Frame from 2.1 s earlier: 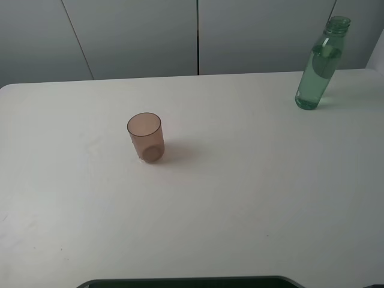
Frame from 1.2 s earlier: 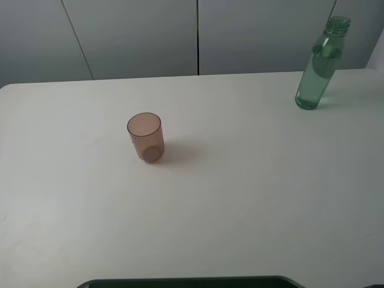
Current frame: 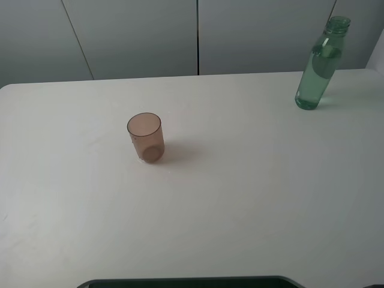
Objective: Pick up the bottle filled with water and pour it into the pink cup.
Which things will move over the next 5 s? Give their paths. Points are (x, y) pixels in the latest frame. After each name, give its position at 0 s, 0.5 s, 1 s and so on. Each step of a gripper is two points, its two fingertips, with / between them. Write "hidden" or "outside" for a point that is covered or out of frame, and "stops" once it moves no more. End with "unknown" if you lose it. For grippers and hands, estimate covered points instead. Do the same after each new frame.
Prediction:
black robot gripper: outside outside outside (334, 33)/(379, 36) (314, 62)/(360, 67) (306, 65)/(350, 69) (300, 66)/(343, 70) (298, 64)/(340, 68) (299, 61)/(340, 65) (300, 58)/(339, 62) (305, 59)/(334, 63)

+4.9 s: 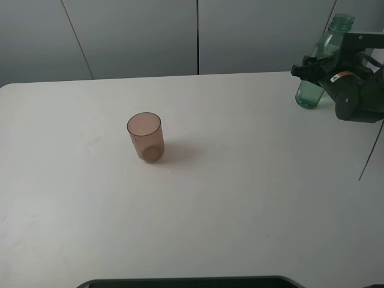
green transparent bottle: (323, 62) (321, 62) (322, 61) (331, 30) (329, 8) (285, 22) (248, 45) (224, 69) (221, 73) (216, 76) (207, 76)
black robot gripper: (305, 59)/(335, 62) (303, 60)/(332, 63) (304, 60)/(334, 62) (313, 28)/(344, 29) (307, 6)/(342, 7) (264, 25)/(303, 23) (229, 55)/(265, 42) (211, 83)/(239, 62) (210, 89)/(232, 61) (208, 92)/(225, 61) (201, 93)/(215, 60)

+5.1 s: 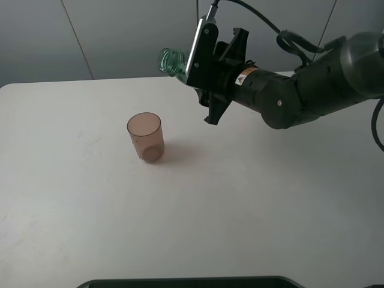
green transparent bottle: (205, 76) (202, 85) (202, 82) (204, 81) (203, 79) (205, 80) (206, 80) (206, 80) (208, 80) (211, 80) (213, 80)
black robot gripper: (199, 92)/(213, 59) (197, 101)/(206, 70) (202, 98)/(205, 66) (205, 98)/(204, 65) (205, 96)/(202, 63) (208, 96)/(202, 63) (210, 95)/(202, 63) (211, 95)/(202, 63) (213, 95)/(204, 63) (214, 95)/(206, 62) (217, 95)/(207, 62)

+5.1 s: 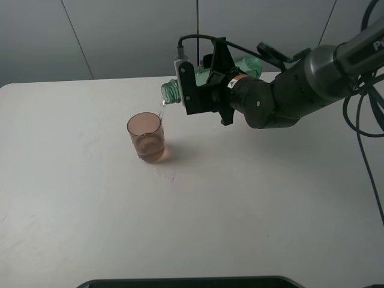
green transparent bottle: (213, 80) (214, 77) (240, 62) (266, 46) (289, 37) (305, 50) (308, 62) (307, 62) (307, 64) (309, 67) (309, 67)
black robot gripper: (217, 95)/(208, 62) (217, 93)/(210, 61) (236, 69)/(243, 49) (255, 44)/(276, 38) (273, 30)/(305, 33) (287, 47)/(319, 48) (290, 60)/(321, 62) (287, 58)/(324, 60) (288, 46)/(330, 48) (303, 8)/(345, 7) outside

